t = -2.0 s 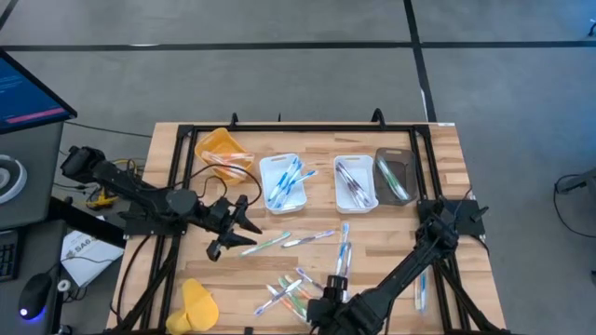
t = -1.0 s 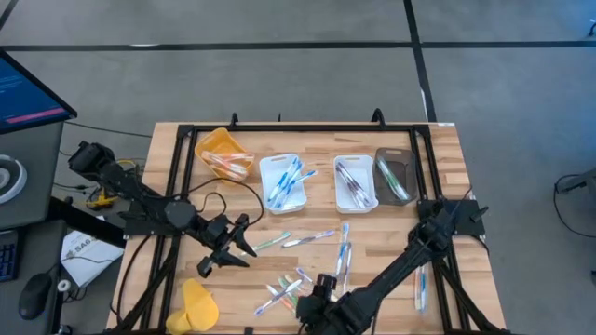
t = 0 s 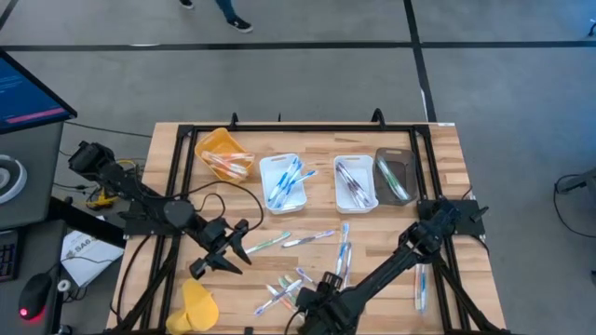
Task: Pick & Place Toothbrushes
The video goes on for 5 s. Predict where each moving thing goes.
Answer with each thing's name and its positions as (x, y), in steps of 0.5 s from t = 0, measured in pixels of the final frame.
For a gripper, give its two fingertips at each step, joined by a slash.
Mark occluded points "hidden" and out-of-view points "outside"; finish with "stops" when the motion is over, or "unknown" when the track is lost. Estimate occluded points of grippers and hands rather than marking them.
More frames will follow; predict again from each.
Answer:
green toothbrush: (295, 300) (295, 300) (295, 300) (295, 300) (296, 300) (292, 292) (289, 282) (292, 284) stops
robot's left gripper: (251, 266)/(243, 274) (250, 262)/(241, 271) (252, 246)/(244, 255) (252, 242)/(245, 251) (252, 242)/(245, 251) (252, 242)/(245, 251) (252, 242)/(245, 252) (252, 242)/(245, 252) (252, 243)/(245, 252) (252, 243)/(245, 252) (250, 259)/(243, 269)
robot's right gripper: (311, 309)/(317, 294) (310, 309)/(317, 294) (310, 309)/(317, 294) (310, 310)/(318, 296) (312, 313)/(319, 298) (308, 301)/(316, 288) (305, 289)/(309, 283) (309, 287)/(309, 287) (311, 285)/(311, 284) (315, 279)/(315, 279) (294, 278)/(295, 278)

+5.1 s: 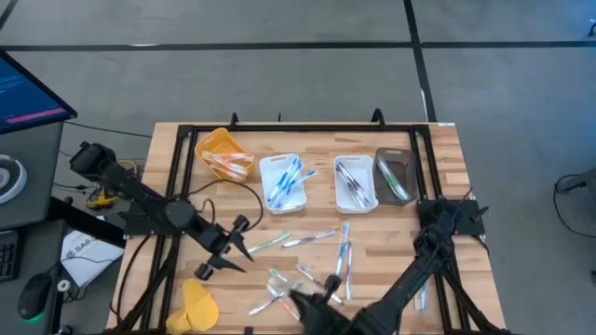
orange toothbrush: (300, 300) (277, 306) (268, 299) (263, 293) (257, 288) (253, 284) (253, 283) (253, 282) (254, 278) (247, 253) (233, 194)
robot's left gripper: (254, 262)/(247, 271) (260, 276)/(254, 286) (259, 277)/(253, 287) (257, 282)/(251, 292) (258, 281)/(251, 291) (256, 285)/(255, 287) (256, 286)/(255, 287) (256, 286)/(255, 287) (258, 283)/(258, 284) (265, 260)/(265, 262) (244, 186)/(244, 187)
robot's right gripper: (288, 287)/(288, 286) (268, 300)/(268, 299) (260, 292)/(260, 291) (259, 286)/(259, 286) (253, 278)/(253, 277) (250, 284)/(252, 280) (258, 297)/(260, 285) (287, 317)/(289, 306) (308, 298)/(312, 290) (324, 298)/(328, 290) (320, 286)/(323, 278)

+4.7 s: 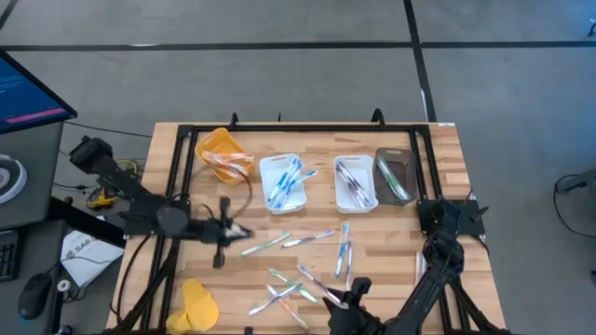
orange toothbrush: (239, 232) (229, 169) (222, 154) (223, 158) (225, 160) stops
robot's left gripper: (257, 235)/(256, 236) (241, 166)/(241, 167) (235, 151)/(235, 151) (231, 150)/(231, 151) (230, 152)/(230, 153) stops
robot's right gripper: (323, 296)/(326, 288) (319, 274)/(323, 265) (347, 220)/(351, 211) (365, 213)/(369, 206) (351, 224)/(353, 216) (352, 229)/(353, 221) stops

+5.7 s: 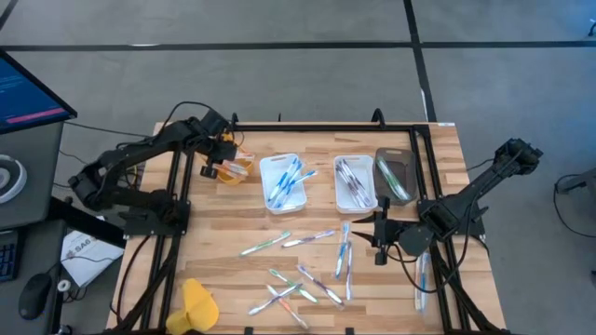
robot's left gripper: (228, 156)/(227, 158) (228, 151)/(226, 159) (228, 151)/(226, 159) (232, 154)/(229, 163) (233, 154)/(231, 163) (238, 149)/(235, 158) (241, 154)/(239, 163) (255, 190)/(251, 200) (253, 234)/(250, 244) (255, 260)/(252, 270) (250, 267)/(246, 277)
robot's right gripper: (352, 232)/(352, 223) (352, 231)/(353, 223) (353, 231)/(354, 223) (353, 231)/(353, 223) (351, 232)/(351, 224) (351, 232)/(352, 224) (351, 232)/(352, 224) (352, 244)/(351, 234) (346, 273)/(343, 263) (327, 283)/(326, 273) (325, 298)/(327, 289)

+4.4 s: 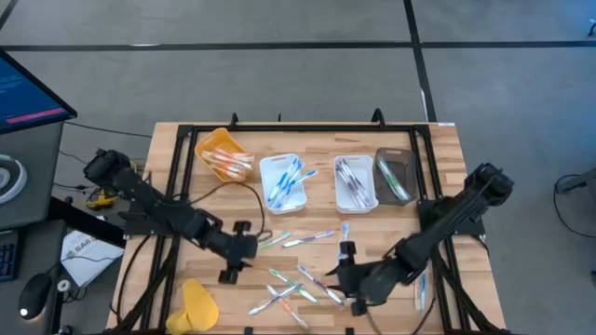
purple toothbrush: (320, 285) (320, 285) (320, 285) (320, 285) (319, 285) (319, 288) (315, 291) (314, 291) (317, 274) (328, 243) (348, 196)
robot's left gripper: (254, 255)/(251, 265) (252, 266)/(248, 276) (251, 262)/(245, 273) (252, 259)/(247, 270) (252, 260)/(246, 270) (249, 263)/(243, 273) (244, 260)/(239, 270) (251, 265)/(246, 275) stops
robot's right gripper: (327, 286)/(325, 276) (326, 294)/(328, 285) (317, 296)/(319, 287) (316, 286)/(318, 280) (318, 286)/(321, 278) (317, 294)/(320, 287) (315, 291)/(317, 286) (316, 287)/(316, 286) (320, 274)/(320, 274) (330, 246)/(330, 246) (352, 195)/(352, 195)

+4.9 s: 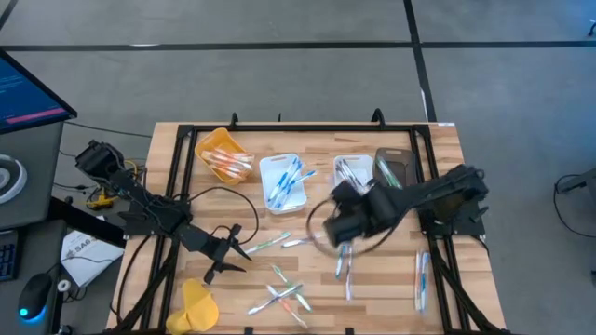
purple toothbrush: (345, 201) (360, 174) (357, 179) (355, 183) stops
robot's right gripper: (343, 204)/(343, 204) (361, 176)/(361, 176) (353, 177)/(354, 177) (353, 187)/(354, 187) (353, 188)/(358, 183) (349, 202)/(353, 199) (354, 242)/(358, 239) (344, 265)/(356, 259) (343, 269)/(354, 264) (352, 271)/(358, 268) (345, 269)/(353, 266)

